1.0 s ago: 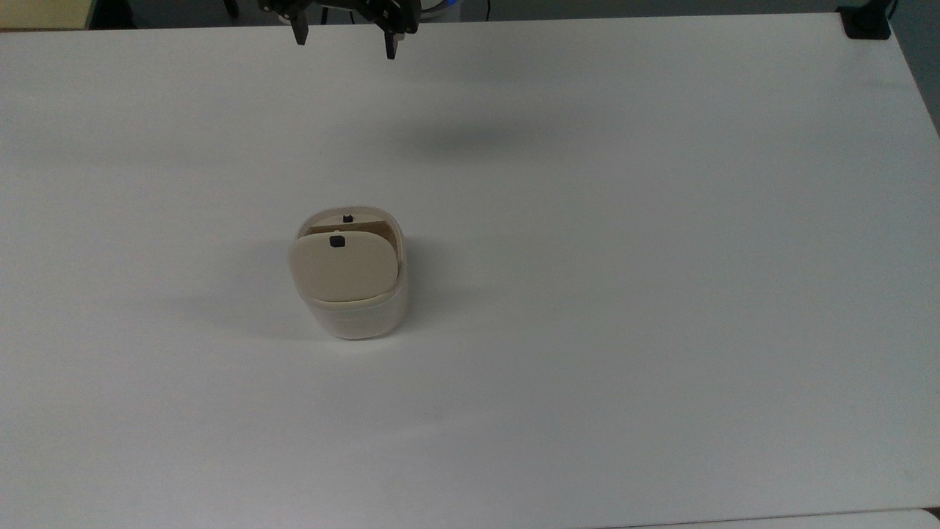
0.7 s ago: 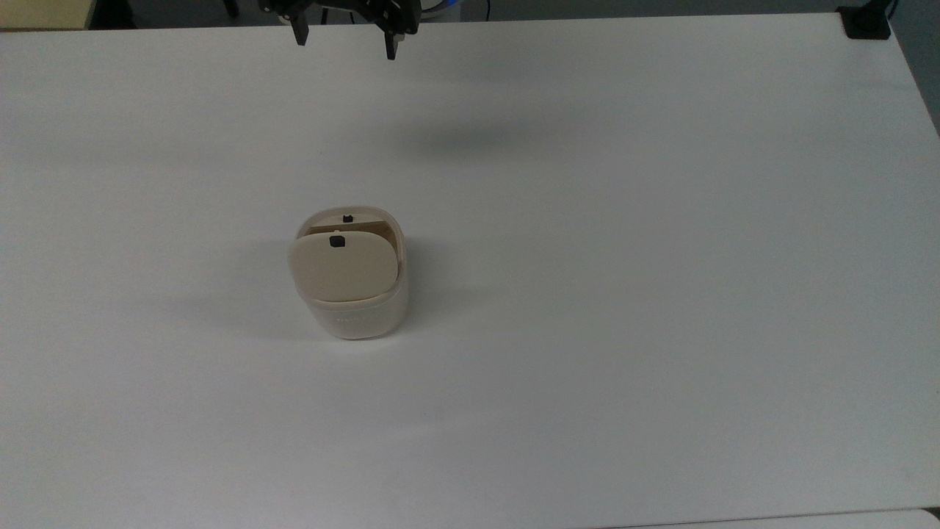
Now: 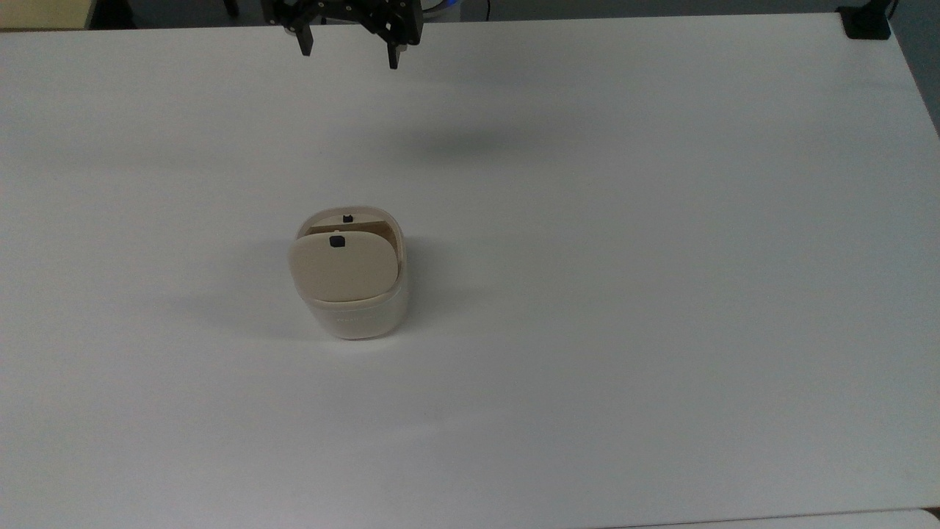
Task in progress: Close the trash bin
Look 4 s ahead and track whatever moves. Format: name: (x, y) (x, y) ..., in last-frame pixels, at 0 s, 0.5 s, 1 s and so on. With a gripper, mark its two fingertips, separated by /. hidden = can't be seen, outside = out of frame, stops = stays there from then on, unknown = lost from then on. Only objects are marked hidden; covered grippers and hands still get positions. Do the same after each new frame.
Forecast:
gripper: (315, 54)/(393, 65) (330, 130)/(363, 130) (326, 227)/(327, 227) (336, 268)/(337, 268) (355, 239)/(356, 239) (364, 257)/(365, 257) (365, 259)/(366, 259) (362, 230)/(364, 230) (330, 77)/(382, 74)

